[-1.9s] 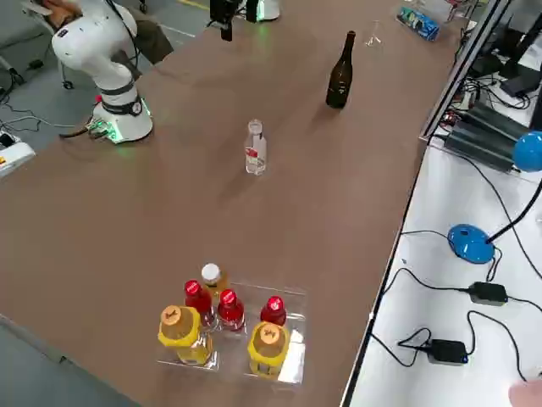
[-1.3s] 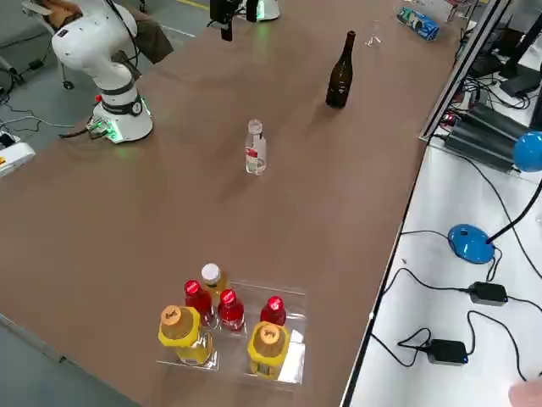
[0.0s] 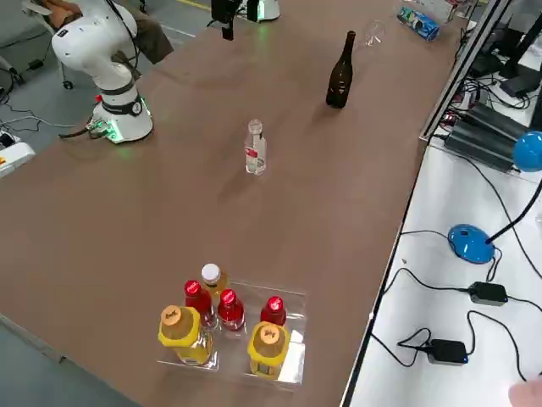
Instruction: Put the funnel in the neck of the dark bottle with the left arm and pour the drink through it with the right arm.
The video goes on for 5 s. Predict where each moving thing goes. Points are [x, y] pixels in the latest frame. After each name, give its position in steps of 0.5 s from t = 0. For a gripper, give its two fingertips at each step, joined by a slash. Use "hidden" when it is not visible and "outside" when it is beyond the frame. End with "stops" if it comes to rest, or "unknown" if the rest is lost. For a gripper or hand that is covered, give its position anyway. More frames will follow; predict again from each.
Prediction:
clear plastic funnel: [373, 35] [373, 35] [373, 35] [374, 33] [376, 27] [377, 20] [379, 15] hidden hidden hidden hidden
left gripper: [229, 40]/[253, 22] [229, 40]/[253, 22] [229, 40]/[253, 22] [229, 40]/[253, 22] [228, 41]/[252, 23] [227, 42]/[251, 23] [224, 46]/[248, 26] [216, 63]/[233, 38] [219, 96]/[222, 79] [222, 129]/[212, 120] [238, 150]/[224, 135]
right gripper: outside outside outside [373, 27]/[378, 22] [376, 20]/[381, 16] [379, 13]/[384, 10] [382, 7]/[387, 5] outside outside outside outside

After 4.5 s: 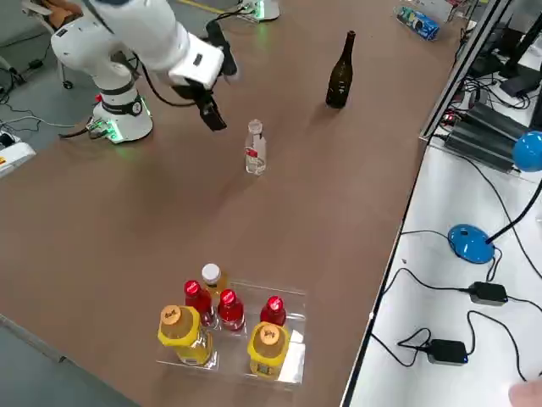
left gripper: [222, 129]/[212, 120] [238, 150]/[224, 135] [254, 172]/[236, 151] [260, 180]/[240, 160] [260, 178]/[238, 163] [260, 176]/[237, 163] [263, 172]/[239, 158] [266, 168]/[241, 154] [267, 164]/[243, 151] [269, 161]/[244, 149] [270, 158]/[245, 148]

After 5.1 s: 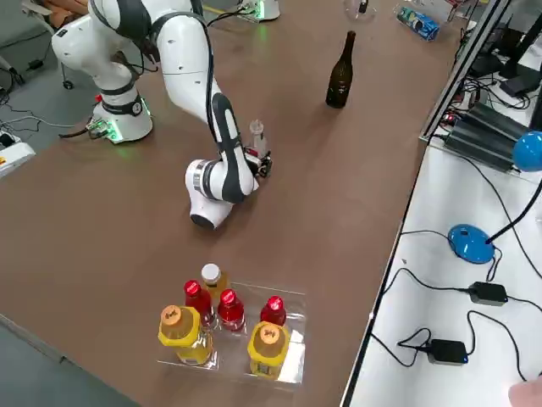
clear bottle with red and white label: [256, 149] [256, 150] [256, 150] [257, 149] [260, 145] [262, 141] [268, 133] [284, 109] [296, 91] [305, 77] [315, 63]
left gripper: [270, 158]/[246, 148] [269, 158]/[246, 149] [268, 158]/[247, 151] [268, 157]/[248, 151] [271, 155]/[251, 145] [273, 152]/[253, 140] [278, 145]/[259, 130] [293, 121]/[277, 103] [304, 104]/[290, 83] [312, 91]/[300, 69] [320, 77]/[309, 56]
right gripper: [362, 13]/[365, 9] outside outside outside outside outside [377, 17]/[379, 11] [366, 24]/[363, 9] [362, 28]/[356, 9] stops

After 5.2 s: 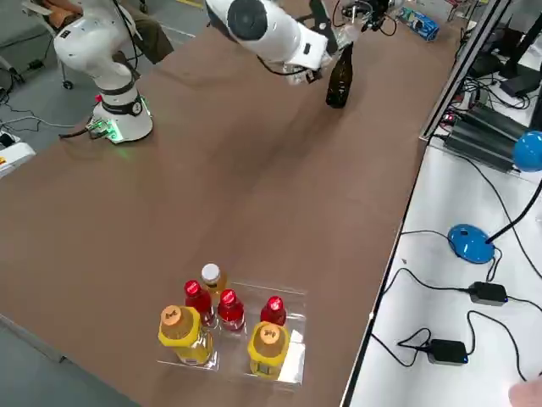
clear bottle with red and white label: [318, 58] [317, 43] [316, 29] [316, 14] hidden hidden hidden hidden [320, 1] [322, 1] [326, 1]
left gripper: [324, 72]/[313, 50] [319, 57]/[312, 35] [316, 42]/[312, 19] [315, 25]/[312, 4] outside outside outside outside outside outside outside
right gripper: [362, 31]/[355, 13] [358, 33]/[353, 16] [355, 34]/[351, 20] [352, 33]/[347, 24] stops

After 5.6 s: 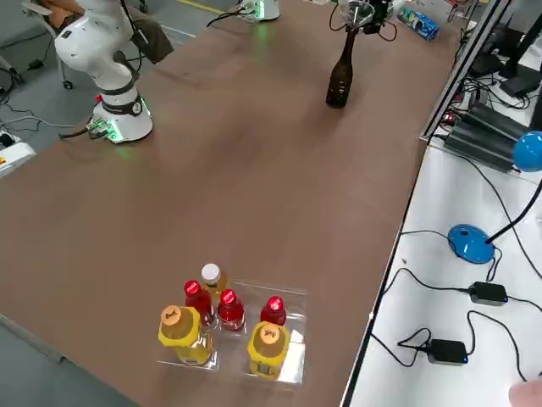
clear bottle with red and white label: [330, 1] [332, 1] hidden hidden hidden hidden hidden [340, 17] [331, 53] [311, 86] [294, 107]
left gripper: outside outside outside outside outside outside outside [339, 27]/[338, 6] [336, 62]/[336, 37] [320, 100]/[311, 74] [304, 120]/[290, 98]
right gripper: [352, 33]/[346, 25] [352, 33]/[346, 25] [352, 33]/[346, 25] [352, 33]/[346, 25] [352, 33]/[346, 25] [358, 34]/[351, 25] [366, 36]/[356, 24] [374, 34]/[362, 20] [384, 22]/[373, 10] outside outside

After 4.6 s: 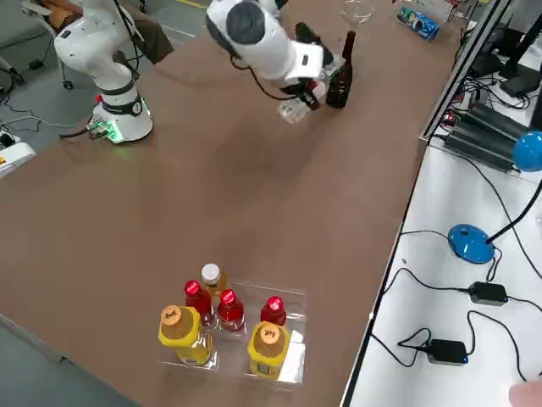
clear bottle with red and white label: [307, 93] [290, 110] [273, 127] [261, 138] [257, 143] [254, 147] stops
left gripper: [317, 108]/[307, 81] [301, 123]/[286, 102] [285, 138]/[266, 122] [274, 148]/[252, 137] [269, 153]/[248, 142] [265, 156]/[244, 146] [265, 155]/[242, 146] [264, 159]/[240, 147] [263, 164]/[239, 149] [261, 167]/[237, 149] [255, 165]/[234, 146]

